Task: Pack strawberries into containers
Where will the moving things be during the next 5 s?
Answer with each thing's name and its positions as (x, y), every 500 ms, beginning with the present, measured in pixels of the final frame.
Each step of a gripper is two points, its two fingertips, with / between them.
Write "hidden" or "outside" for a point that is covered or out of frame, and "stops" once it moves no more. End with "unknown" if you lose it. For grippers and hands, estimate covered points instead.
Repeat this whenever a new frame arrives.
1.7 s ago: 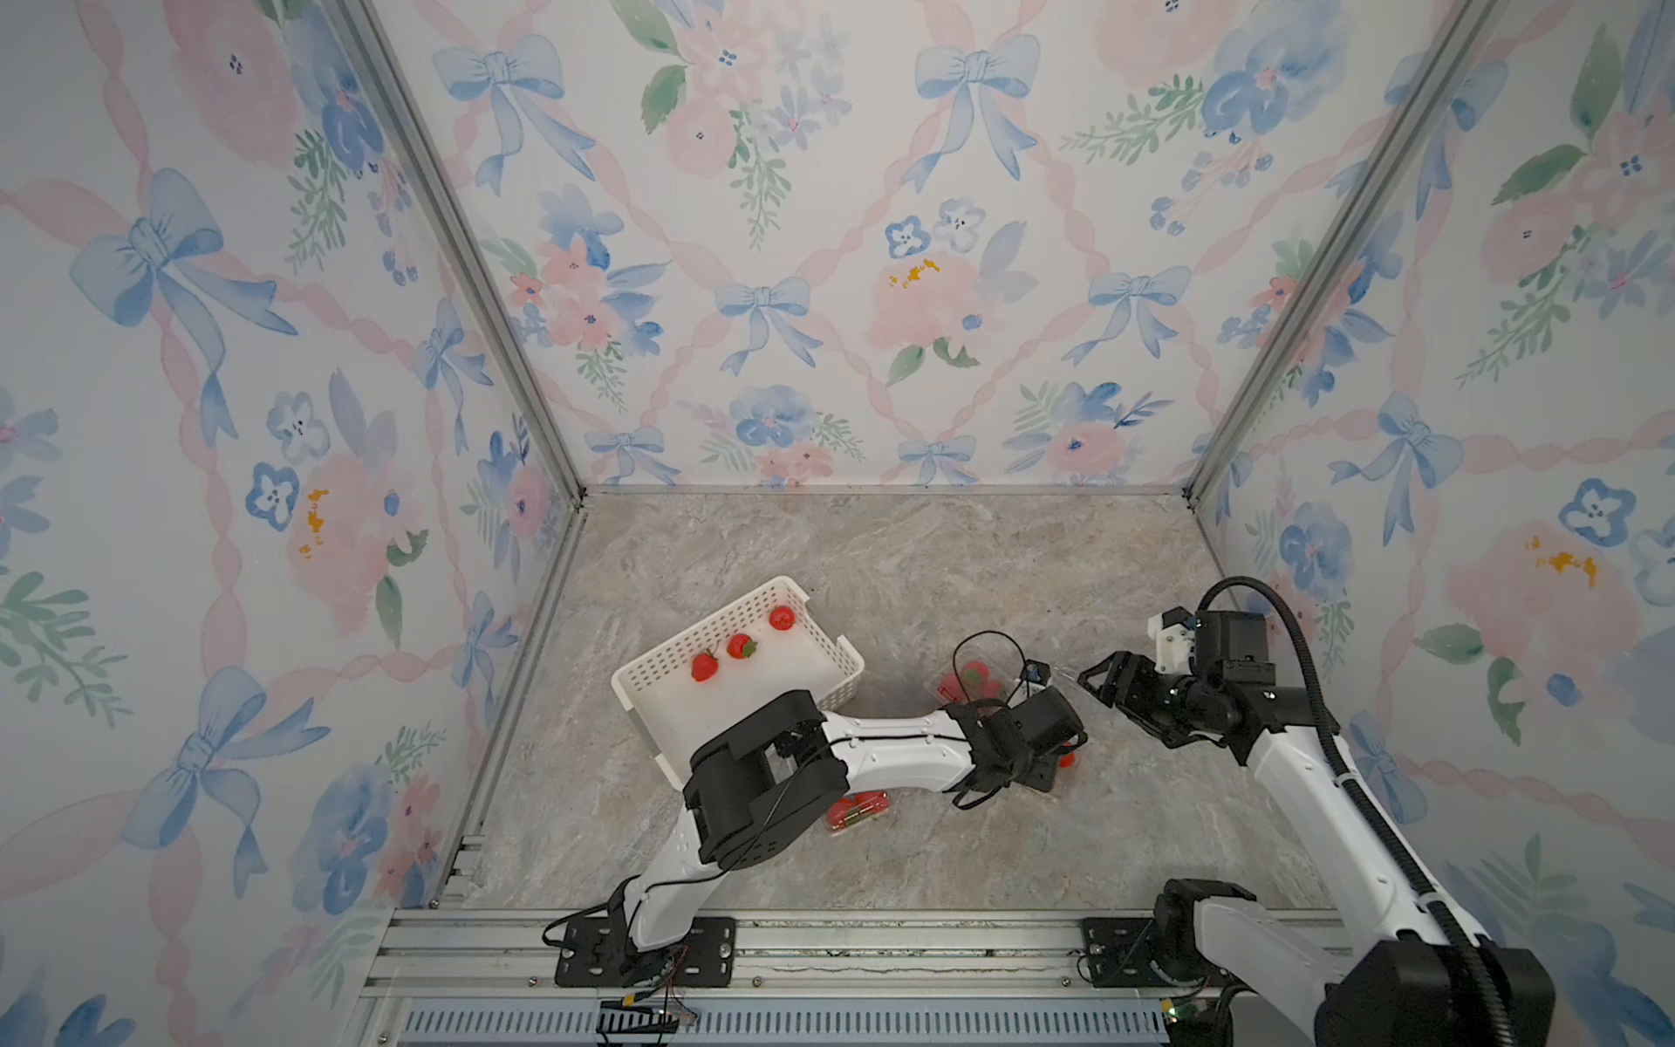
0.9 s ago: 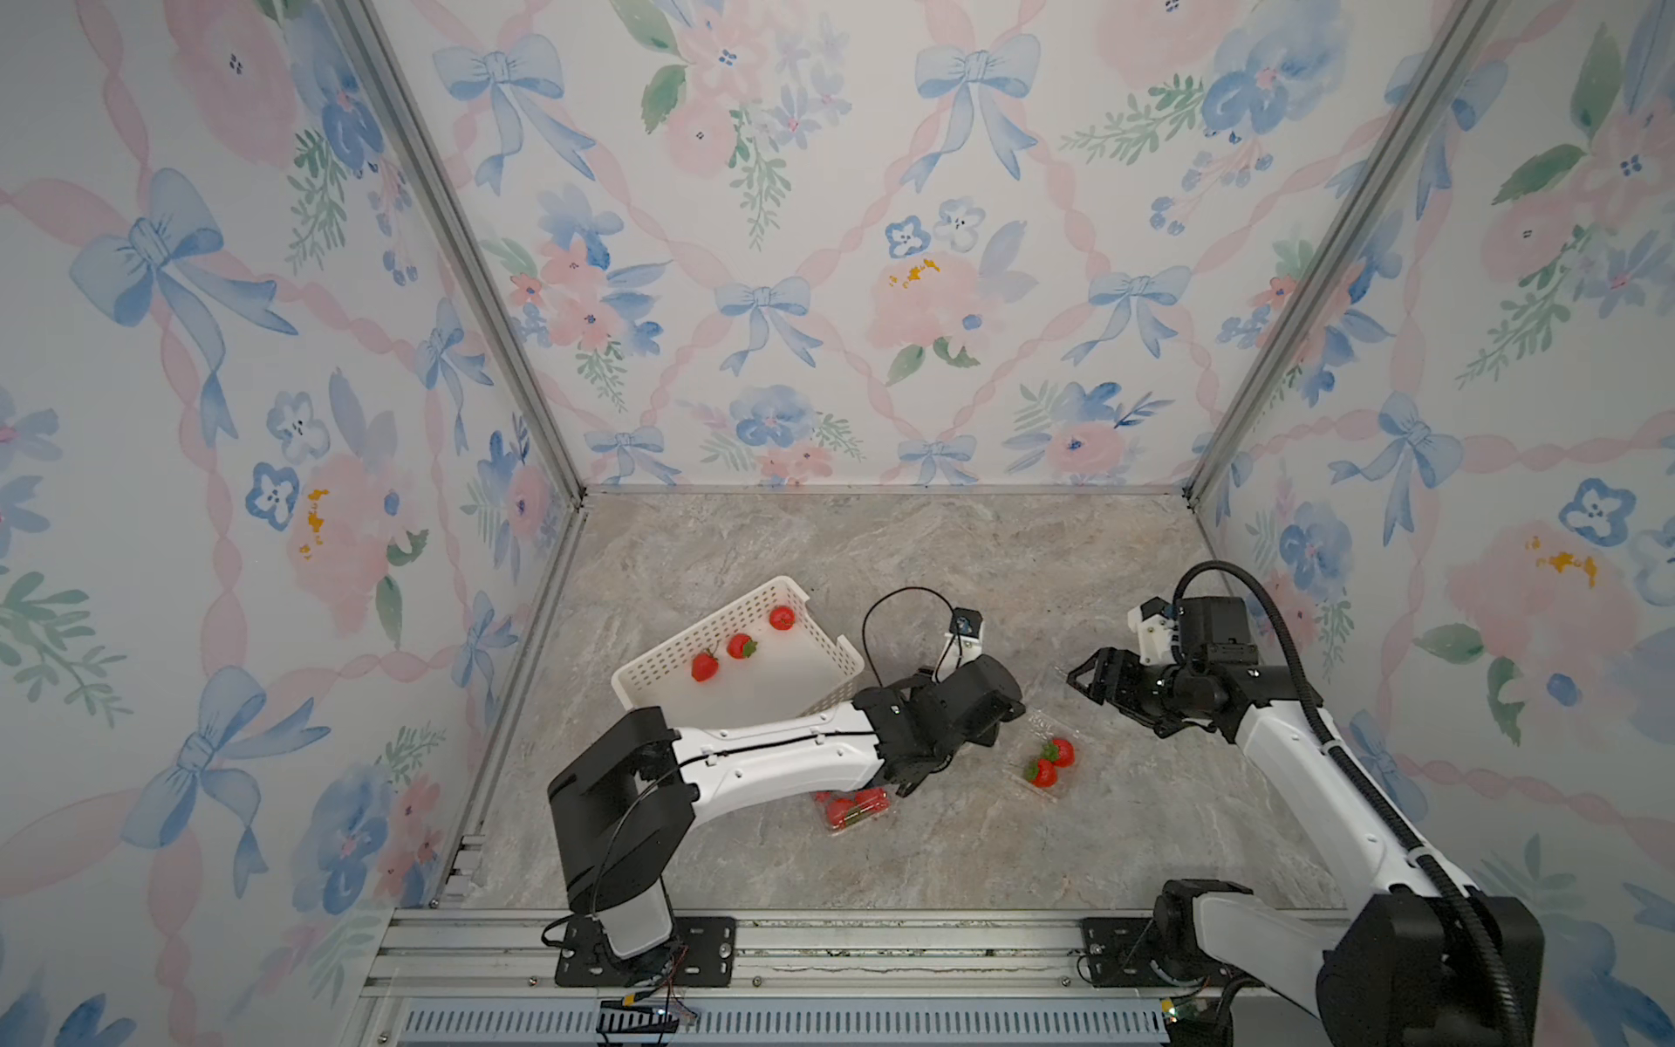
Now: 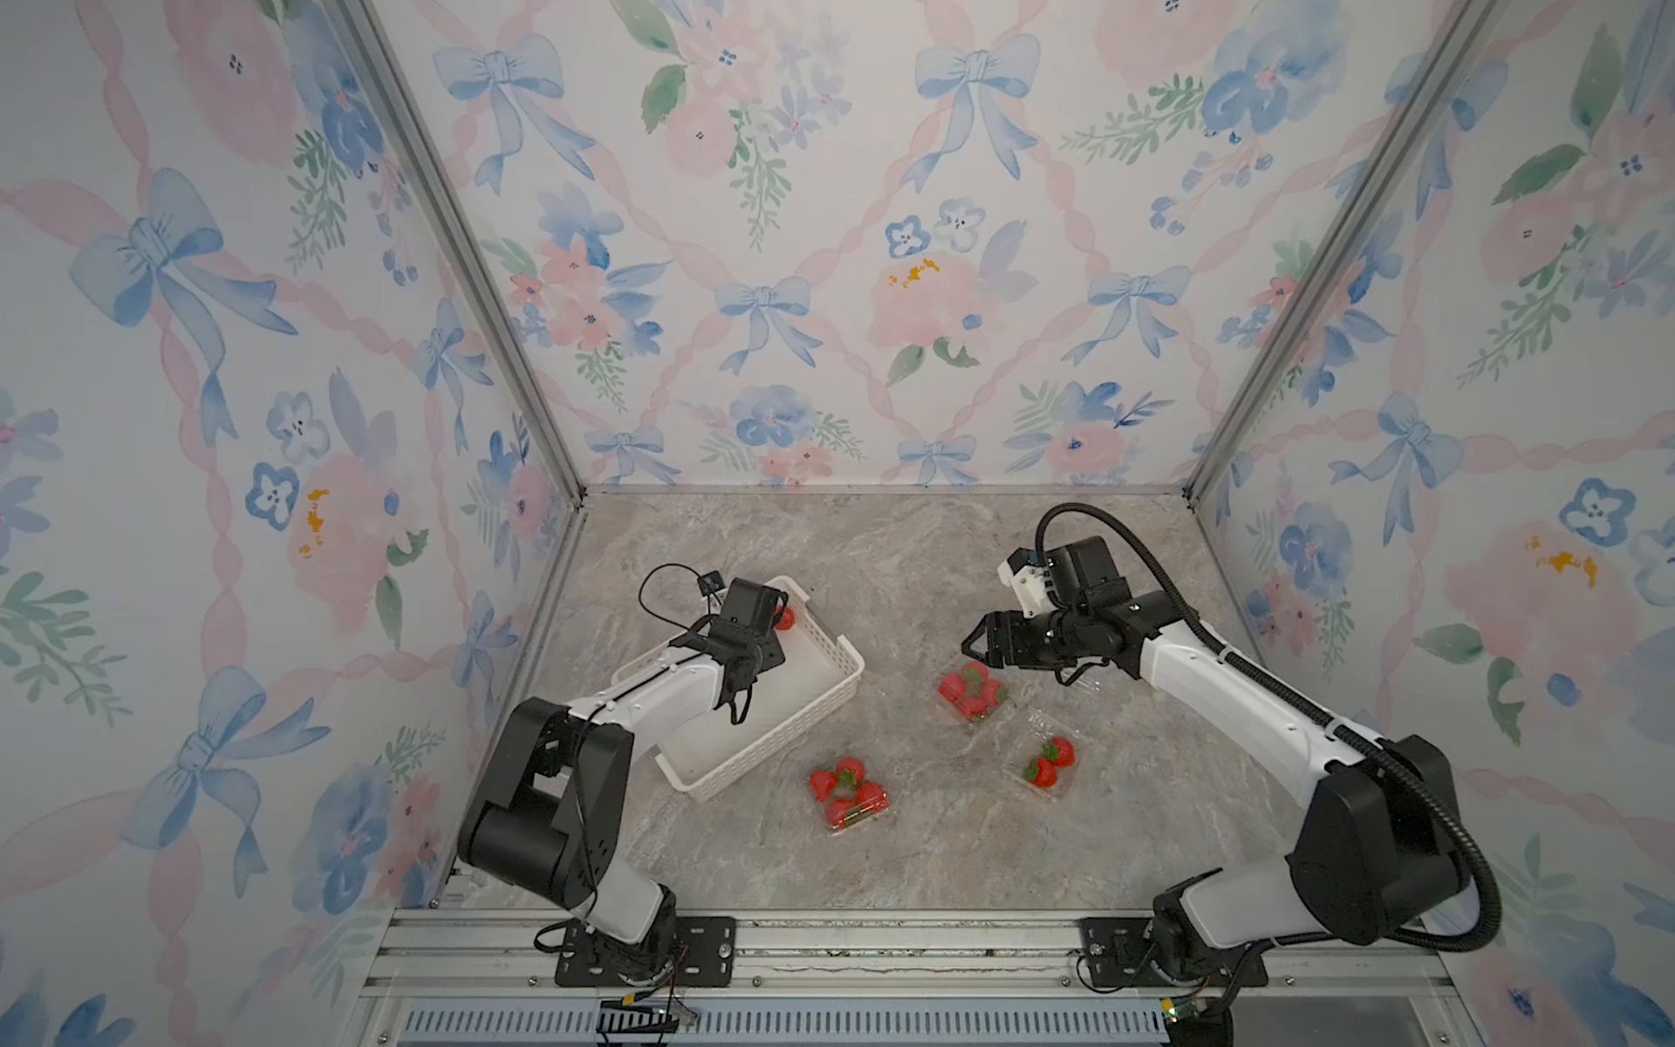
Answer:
robot's left gripper: (727, 657)/(764, 640) (727, 657)/(763, 642) (731, 648)/(766, 634) (733, 652)/(760, 641) (740, 650)/(763, 641) (855, 645)/(880, 642) (1014, 727)/(1042, 736) (1021, 748)/(1048, 759) (1016, 736)/(1050, 748) (1009, 726)/(1046, 739) (814, 635)/(852, 629)
robot's right gripper: (964, 648)/(1001, 650) (953, 637)/(988, 641) (949, 632)/(985, 635) (950, 632)/(985, 635) (964, 628)/(999, 634) (1063, 624)/(1099, 640) (1102, 681)/(1138, 707) (1100, 692)/(1136, 719) (1097, 691)/(1132, 718) (1066, 690)/(1101, 711) (981, 662)/(1017, 668)

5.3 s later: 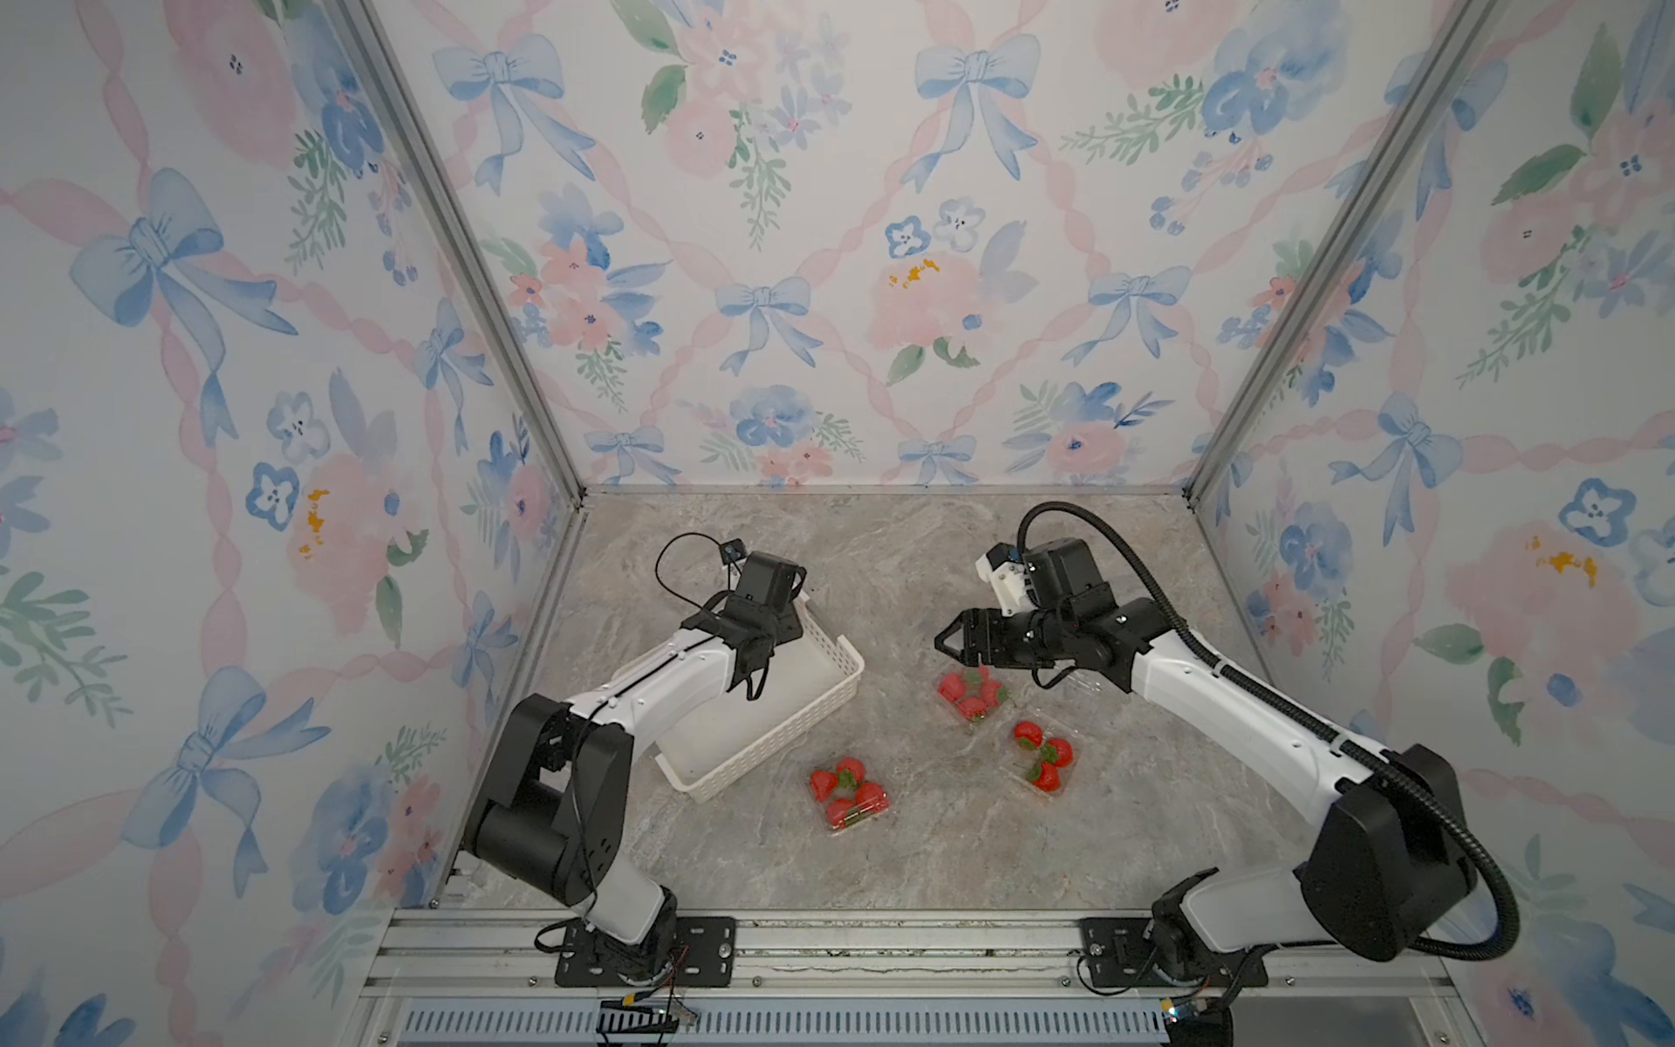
robot's left gripper: (749, 622)/(785, 610) (752, 628)/(785, 617) (760, 623)/(791, 611) (761, 626)/(790, 614) (764, 629)/(788, 619) (764, 634)/(784, 625) (880, 654)/(903, 653) (1031, 739)/(1057, 748) (1032, 757)/(1057, 767) (1023, 742)/(1053, 750) (1020, 742)/(1056, 750)
robot's right gripper: (937, 643)/(973, 645) (923, 636)/(959, 639) (923, 636)/(959, 638) (923, 636)/(958, 638) (923, 636)/(958, 638) (935, 633)/(970, 636) (1050, 639)/(1085, 658) (1106, 684)/(1138, 714) stops

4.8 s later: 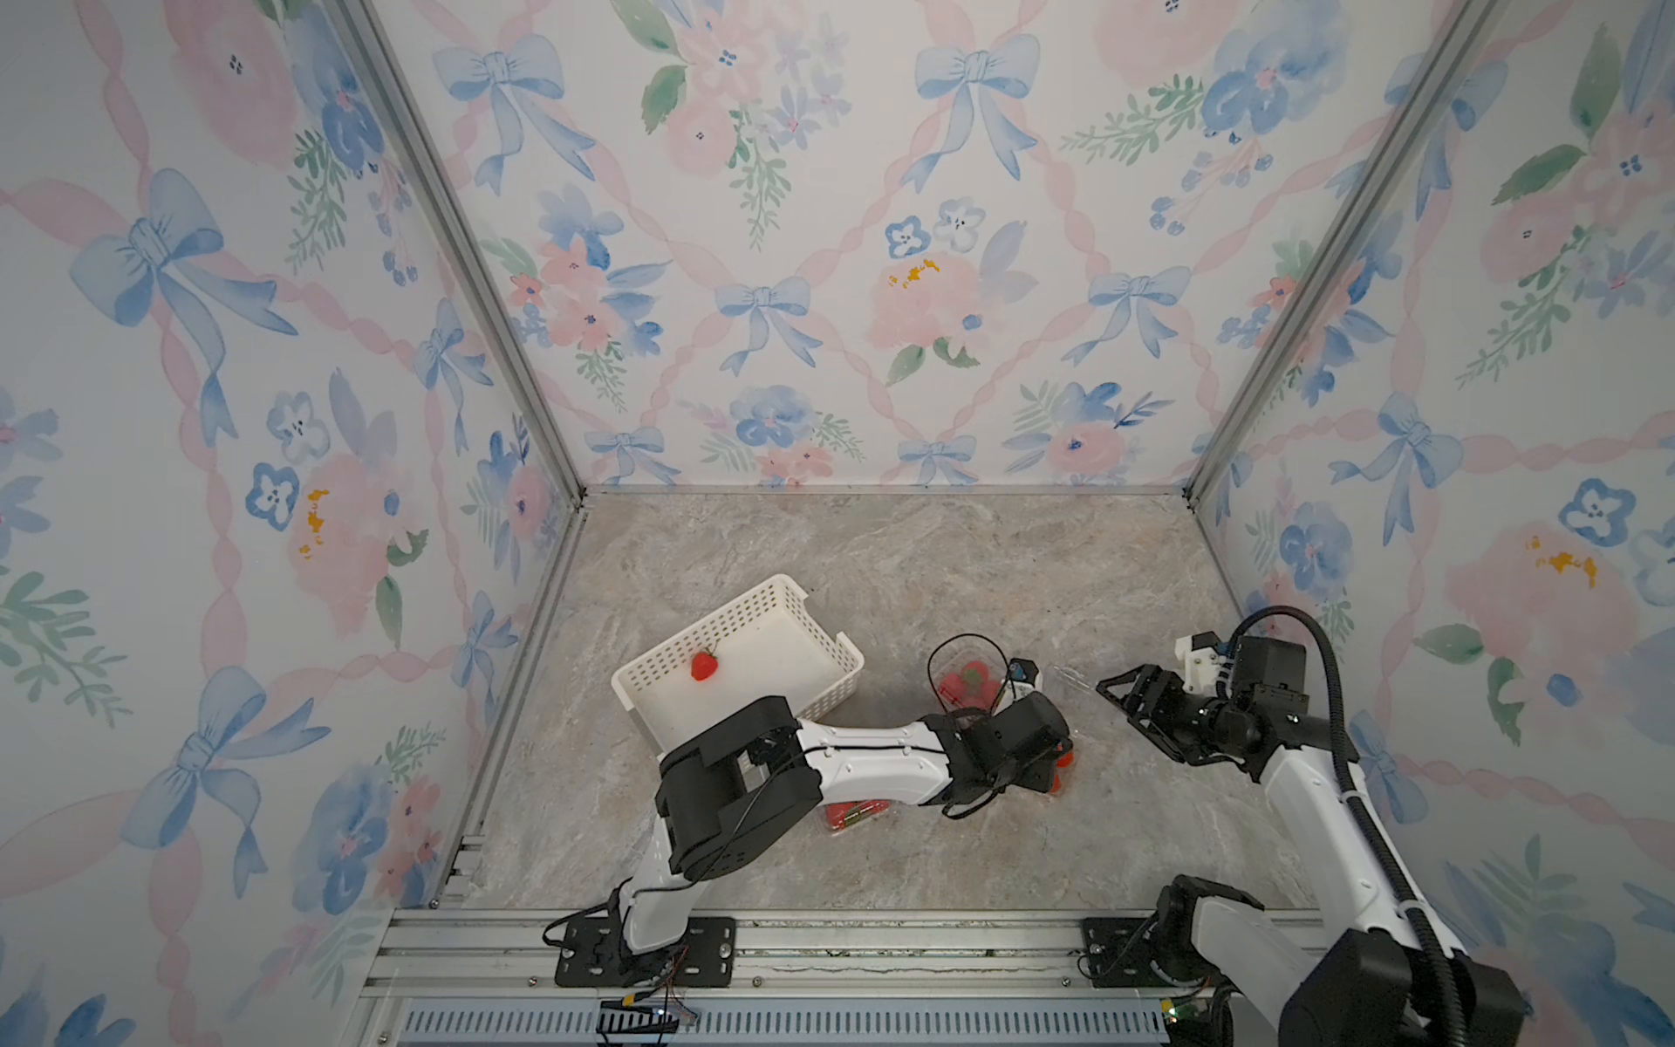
robot's left gripper: (1021, 743)/(1056, 751) (1014, 729)/(1051, 737) (874, 672)/(912, 668) (696, 675)/(731, 651) (692, 668)/(726, 648) (687, 679)/(721, 661) (688, 671)/(721, 655) (693, 666)/(717, 655) (739, 665)/(761, 656) (923, 668)/(949, 670) (1025, 730)/(1051, 738)
robot's right gripper: (1101, 687)/(1129, 717) (1098, 686)/(1125, 715) (1043, 692)/(1072, 711) (995, 659)/(1026, 670) (977, 640)/(1008, 652) (969, 634)/(1000, 645) (970, 632)/(1001, 644) (971, 632)/(1002, 644) (988, 631)/(1019, 644) (1061, 644)/(1091, 668) (1102, 659)/(1132, 690)

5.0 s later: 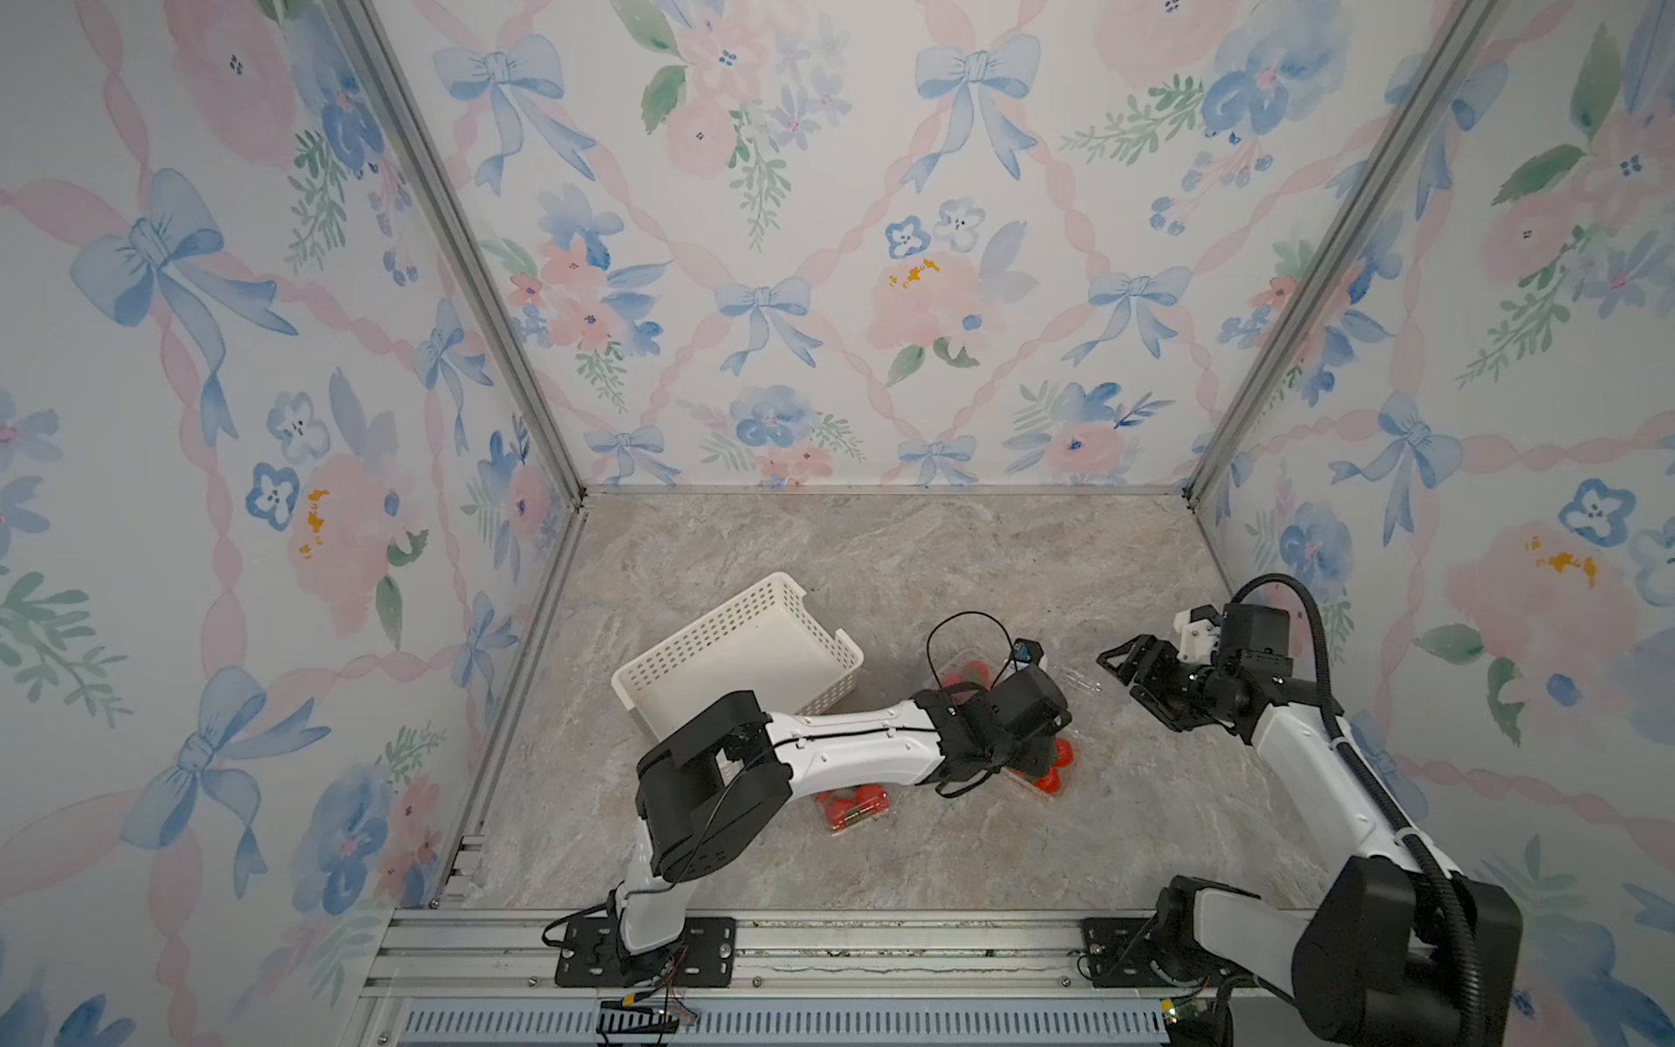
robot's left gripper: (1024, 730)/(1051, 738) (1034, 740)/(1063, 749) (1031, 739)/(1066, 750) (1002, 712)/(1038, 721) (956, 778)/(977, 781) (966, 796)/(984, 799) (971, 777)/(988, 779) (973, 763)/(989, 763) (977, 754)/(992, 754) (964, 746)/(979, 746) (959, 741)/(973, 741)
robot's right gripper: (1102, 659)/(1132, 690) (1107, 666)/(1137, 698) (1104, 670)/(1134, 702) (1102, 680)/(1132, 713) (1094, 691)/(1124, 725) (1086, 672)/(1109, 707) (1093, 669)/(1109, 704) (1090, 668)/(1101, 703) (1097, 651)/(1103, 685) (1087, 645)/(1090, 677) (1062, 653)/(1067, 682)

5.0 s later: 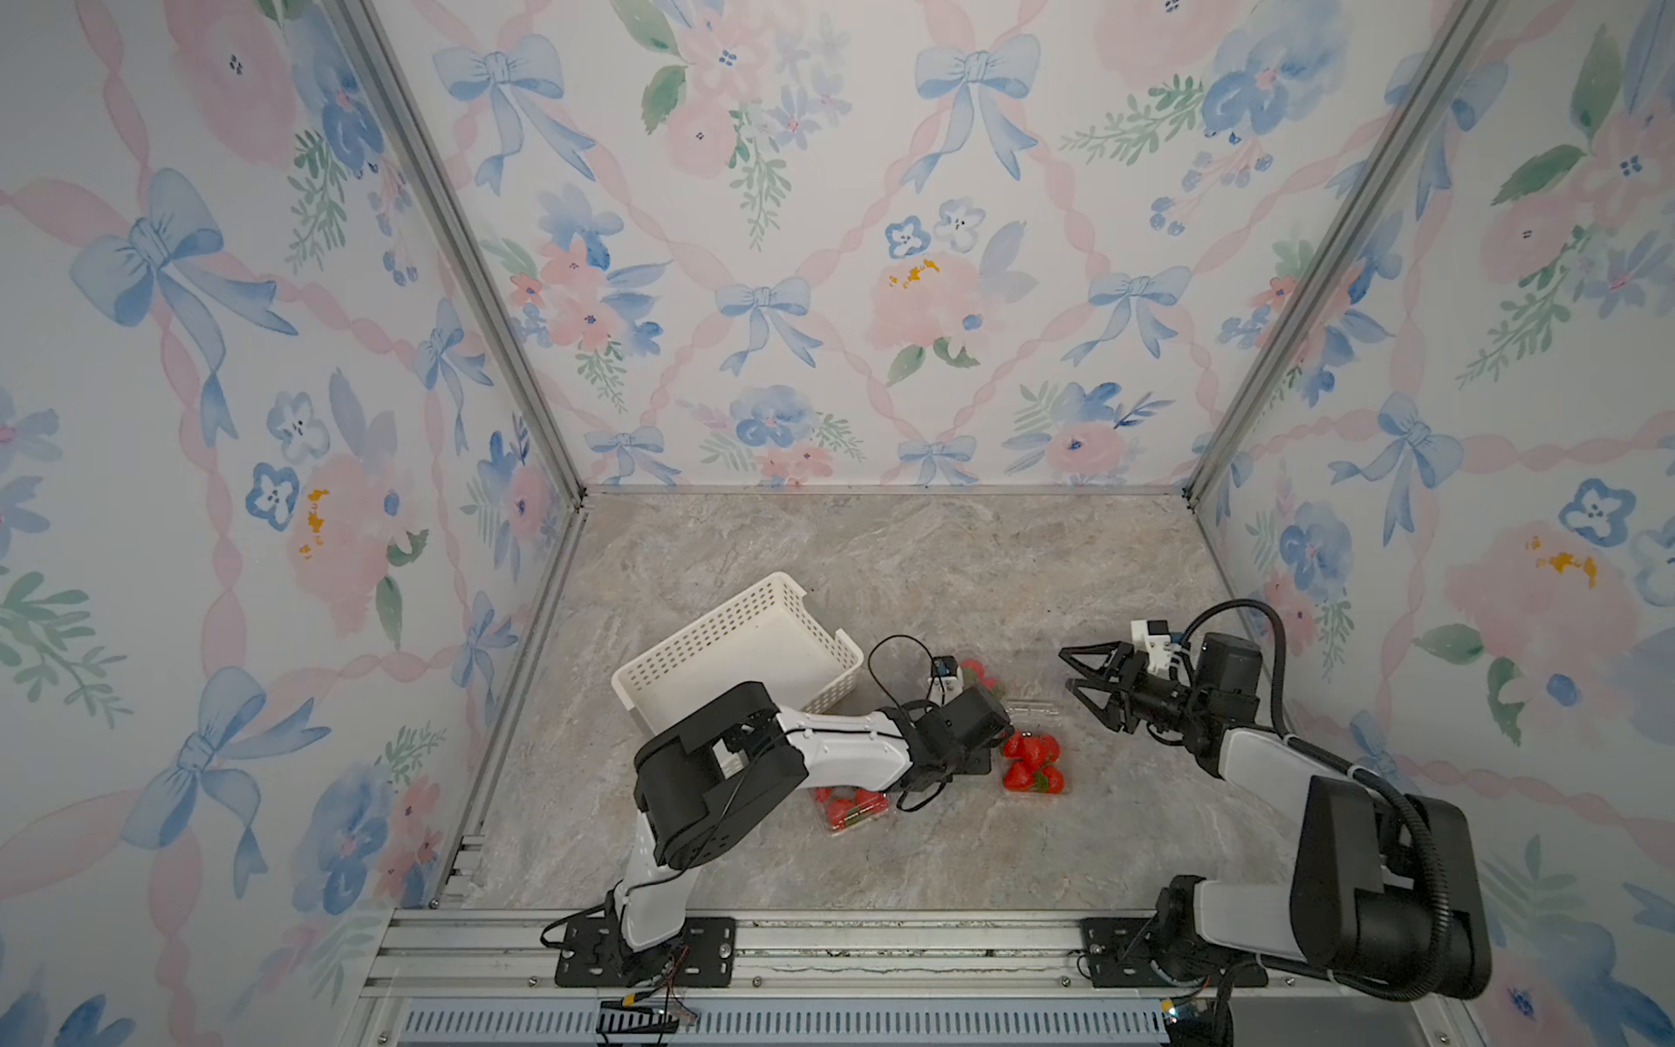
strawberry with green top: (1013, 746) (1002, 762) (1002, 762) (1002, 762) (1002, 762) (1002, 762) hidden (1005, 749) (999, 742) (987, 734) (970, 727)
red strawberry: (1031, 751) (1026, 772) (1026, 772) (1026, 772) (1026, 772) (1027, 770) (1028, 765) (1022, 756) (1012, 748) (1000, 740) (984, 733)
clear clamshell container: (1031, 725) (1029, 738) (1029, 738) (1029, 738) (1029, 738) (1029, 739) (1029, 743) (1022, 737) (1010, 731) (995, 724) (978, 717)
clear clamshell container: (968, 688) (963, 686) (963, 686) (963, 686) (963, 686) (961, 684) (956, 679) (955, 676) (951, 673) (946, 671) (942, 662)
robot's left gripper: (959, 741)/(973, 741) (957, 738)/(970, 737) (950, 736)/(964, 736) (946, 749)/(963, 750) (961, 800)/(979, 804) (1001, 842)/(1014, 846) (1011, 832)/(1024, 837) (989, 813)/(1002, 816) (979, 802)/(992, 804) (971, 795)/(984, 797) (952, 789)/(965, 790)
robot's right gripper: (1062, 653)/(1067, 682) (1046, 668)/(1054, 694) (1049, 640)/(1068, 665) (1015, 658)/(1047, 672) (1006, 664)/(1037, 675) (995, 663)/(1023, 674) (989, 659)/(1015, 669) (995, 665)/(1019, 676) (1000, 664)/(1019, 674) (994, 661)/(1012, 673) (978, 658)/(998, 671)

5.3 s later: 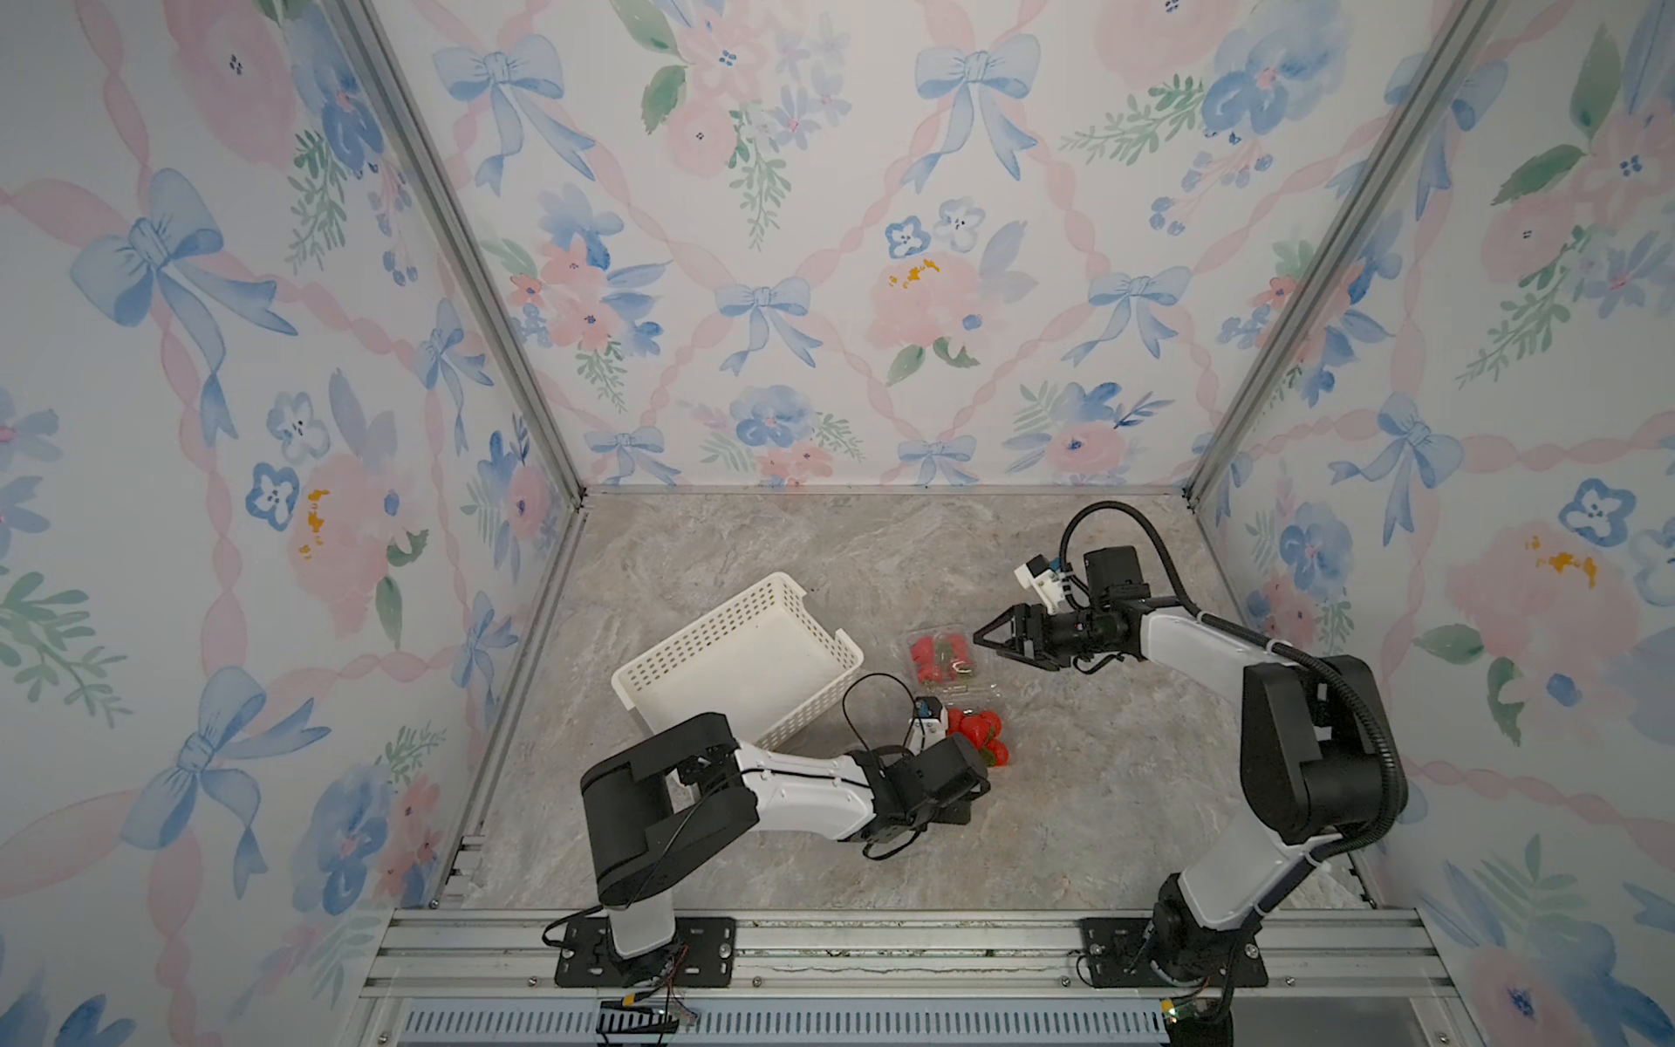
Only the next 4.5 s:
strawberry with green top: (958, 722) (950, 712) (947, 713) (945, 715) (930, 708) stops
red strawberry: (976, 730) (966, 725) (962, 726) (958, 728) (941, 721) stops
clear clamshell container: (968, 712) (963, 709) (962, 719) (960, 728) (939, 726) stops
robot's left gripper: (945, 785)/(958, 785) (930, 775)/(943, 775) (924, 771)/(936, 770) (913, 768)/(933, 766) (905, 770)/(927, 768) (886, 761)/(925, 755) (878, 748)/(926, 736) (865, 743)/(915, 724) (867, 732)/(915, 709) (875, 733)/(919, 711)
robot's right gripper: (975, 639)/(996, 651) (969, 621)/(984, 634) (971, 639)/(983, 649) (959, 684)/(971, 692) (952, 713)/(964, 719) stops

